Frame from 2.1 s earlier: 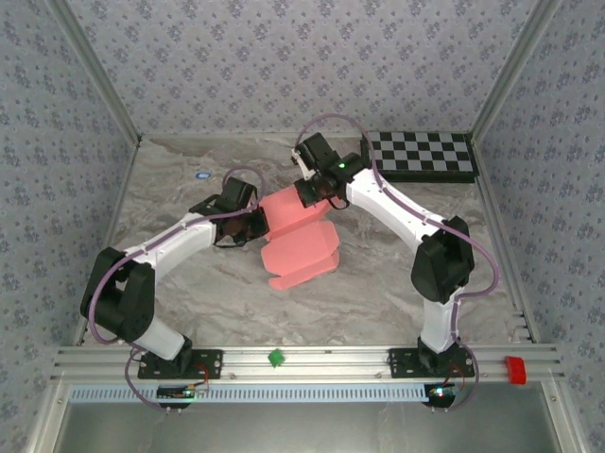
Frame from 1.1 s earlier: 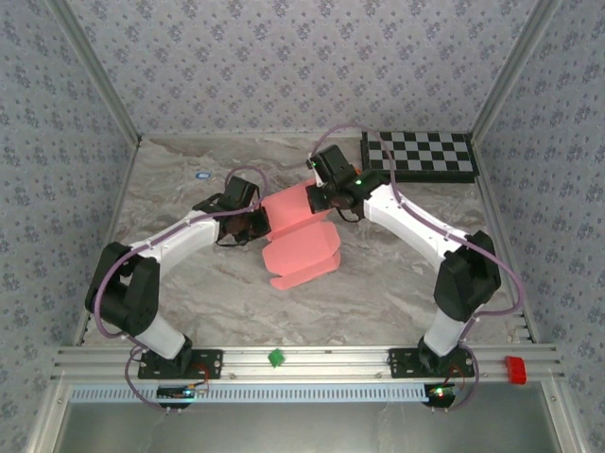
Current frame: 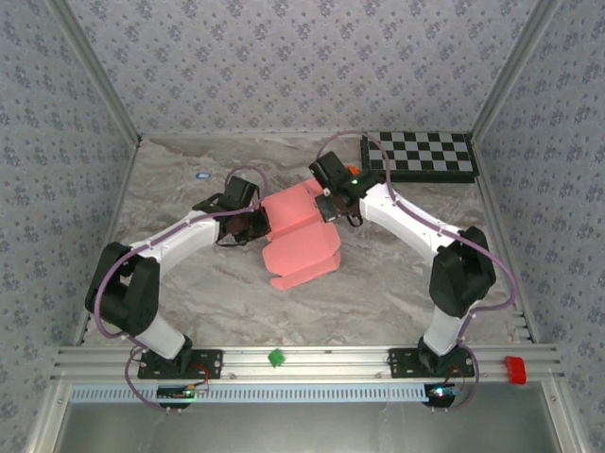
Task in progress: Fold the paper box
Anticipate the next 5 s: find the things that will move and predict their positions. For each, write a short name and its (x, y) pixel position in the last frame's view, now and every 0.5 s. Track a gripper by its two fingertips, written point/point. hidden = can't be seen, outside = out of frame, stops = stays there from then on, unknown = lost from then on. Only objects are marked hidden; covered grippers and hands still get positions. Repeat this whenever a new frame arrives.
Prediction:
robot's right gripper: (336, 204)/(336, 204) (328, 205)/(329, 205) (319, 206)/(319, 206) (326, 196)/(328, 196) (363, 179)/(367, 178) (350, 188)/(354, 187) (337, 193)/(341, 192) (330, 196)/(334, 195) (323, 203)/(328, 201) (316, 207)/(324, 203) (312, 209)/(321, 204)

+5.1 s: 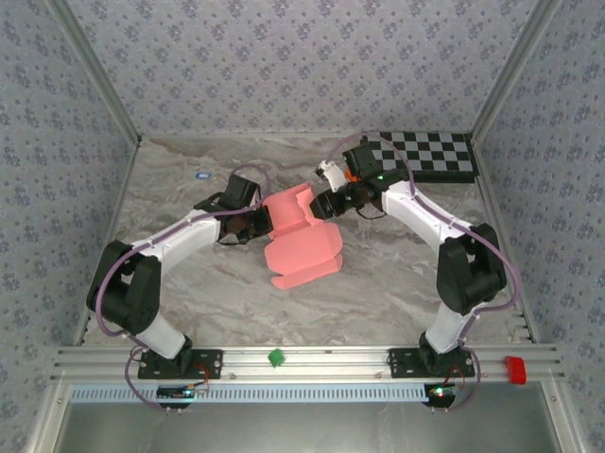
robot's right gripper: (312, 210)/(322, 204) (314, 207)/(326, 200) (314, 210)/(325, 203) (318, 208)/(325, 204) (320, 205)/(325, 202) (320, 206)/(325, 202) (324, 206)/(329, 202) (325, 205)/(330, 202) (325, 204)/(329, 202) (320, 210)/(327, 205) (311, 209)/(328, 200)

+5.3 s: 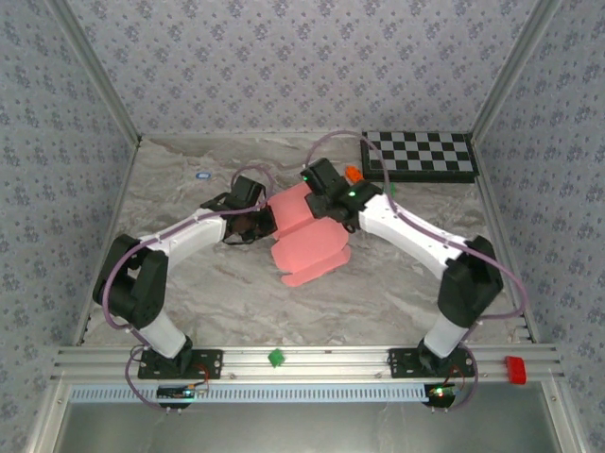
pink paper box: (307, 234) (307, 216) (306, 207) (305, 207) (307, 208) (309, 208) (310, 207) (312, 214) (314, 226) (316, 239) (318, 240)
robot's left gripper: (271, 229)/(272, 228) (268, 219)/(269, 219) (272, 223)/(272, 222) (270, 226)/(270, 225) (270, 226)/(270, 225) (270, 233)/(272, 227) (266, 243)/(276, 220) (236, 230)/(254, 212) (220, 224)/(242, 213) (210, 228)/(232, 216) (209, 232)/(230, 220)
robot's right gripper: (319, 200)/(337, 192) (352, 196)/(372, 194) (347, 216)/(362, 218) (339, 215)/(352, 218) (334, 220)/(338, 221) (335, 221)/(336, 222) (336, 216)/(336, 216) (343, 217)/(343, 217) (342, 219)/(342, 219) (335, 221)/(336, 221) (333, 210)/(333, 210)

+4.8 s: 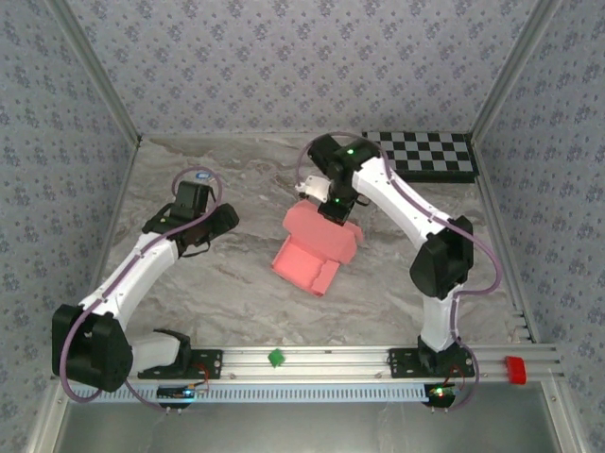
pink paper box: (317, 247) (320, 230) (316, 232) (316, 224) (316, 217) (316, 217) (315, 219) (311, 227) (306, 227) stops
robot's left gripper: (209, 230)/(230, 218) (209, 234)/(230, 222) (211, 236)/(232, 224) (224, 228)/(245, 221) (258, 203)/(271, 204) (277, 200)/(283, 200) (282, 200)/(282, 200) (276, 213)/(276, 213) (271, 218)/(271, 218) stops
robot's right gripper: (334, 218)/(335, 218) (327, 202)/(327, 202) (318, 208)/(319, 194) (327, 184)/(337, 163) (371, 222)/(392, 217) (365, 236)/(384, 237) (361, 236)/(379, 239) (351, 242)/(363, 244) (342, 243)/(350, 245) (336, 244)/(343, 246) (334, 248)/(338, 249)

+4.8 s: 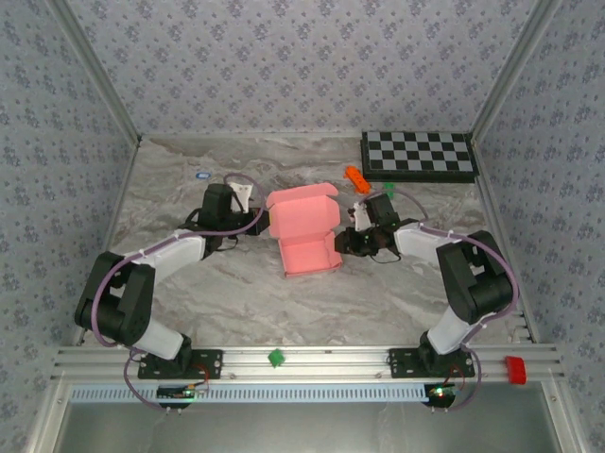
robot's right gripper: (335, 247)/(340, 248) (335, 247)/(339, 248) (337, 247)/(340, 247) (338, 245)/(341, 245) (338, 245)/(343, 244) (337, 245)/(343, 245) (341, 244)/(346, 243) (342, 243)/(347, 243) (341, 246)/(352, 245) (341, 249)/(353, 247) (346, 252)/(352, 251)

